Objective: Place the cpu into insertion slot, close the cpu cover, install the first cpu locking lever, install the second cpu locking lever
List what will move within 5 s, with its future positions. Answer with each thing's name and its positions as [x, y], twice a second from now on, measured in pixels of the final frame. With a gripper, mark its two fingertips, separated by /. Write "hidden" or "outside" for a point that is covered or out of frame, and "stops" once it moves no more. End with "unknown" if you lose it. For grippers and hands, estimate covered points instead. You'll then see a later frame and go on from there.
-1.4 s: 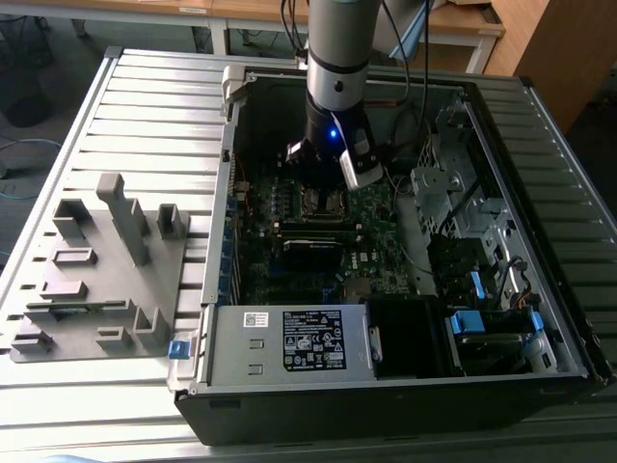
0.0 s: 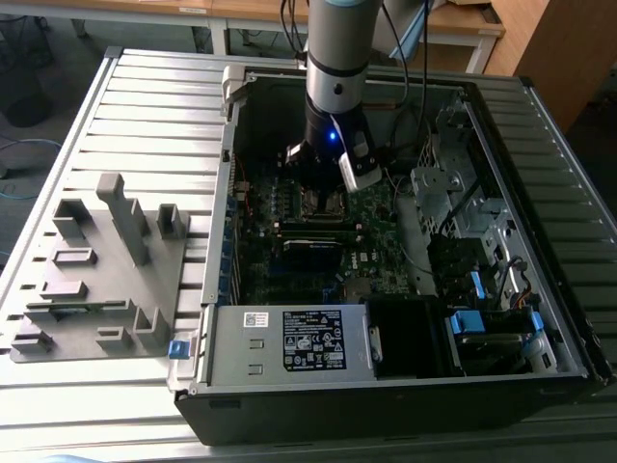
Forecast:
gripper: [310, 205]/[309, 205] [309, 206]/[309, 206] [308, 207]/[308, 207] [306, 207]/[306, 207] [304, 208]/[303, 208] [300, 209]/[300, 209] [298, 210]/[297, 210] stops

